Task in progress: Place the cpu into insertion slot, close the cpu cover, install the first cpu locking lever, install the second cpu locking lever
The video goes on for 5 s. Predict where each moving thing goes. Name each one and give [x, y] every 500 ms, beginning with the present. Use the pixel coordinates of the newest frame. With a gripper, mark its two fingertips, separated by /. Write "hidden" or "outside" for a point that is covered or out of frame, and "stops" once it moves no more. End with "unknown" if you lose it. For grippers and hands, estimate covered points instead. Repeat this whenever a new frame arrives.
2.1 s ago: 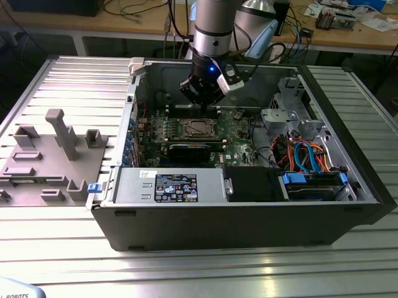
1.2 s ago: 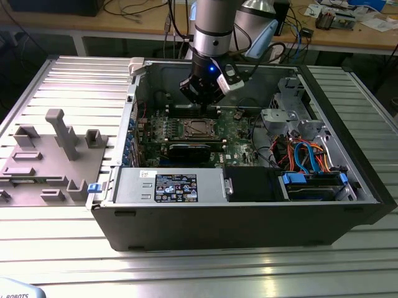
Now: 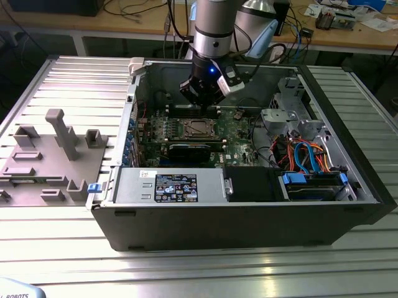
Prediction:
gripper: [203, 115]/[202, 115] [203, 117]/[203, 117] [203, 118]/[203, 118] [203, 118]/[203, 118] [203, 119]/[203, 119] [204, 119]/[204, 119] [204, 120]/[204, 120] [204, 120]/[204, 120] [204, 121]/[204, 121] stops

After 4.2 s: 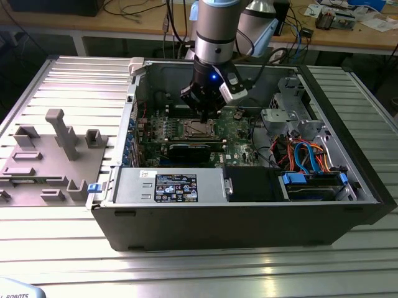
gripper: [204, 121]/[204, 121] [204, 122]/[204, 122] [204, 125]/[204, 125] [205, 128]/[205, 128] [204, 129]/[204, 129] [201, 131]/[201, 131] [194, 130]/[193, 130] [189, 133]/[189, 133] [188, 133]/[187, 133] stops

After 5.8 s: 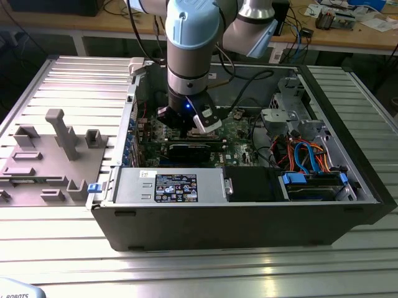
gripper: [184, 135]/[184, 135] [184, 137]/[184, 137] [183, 138]/[182, 138] [182, 137]/[182, 137] [182, 136]/[182, 136] [181, 135]/[181, 135] [181, 135]/[181, 135] [184, 134]/[184, 134] [189, 134]/[189, 134] [195, 133]/[195, 134] [201, 132]/[201, 132]

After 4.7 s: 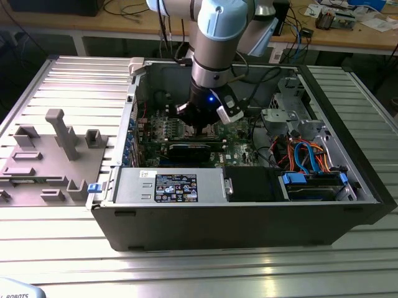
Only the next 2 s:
gripper: [199, 133]/[198, 133] [201, 131]/[201, 131] [201, 128]/[201, 128] [202, 124]/[201, 124] [202, 122]/[202, 122]

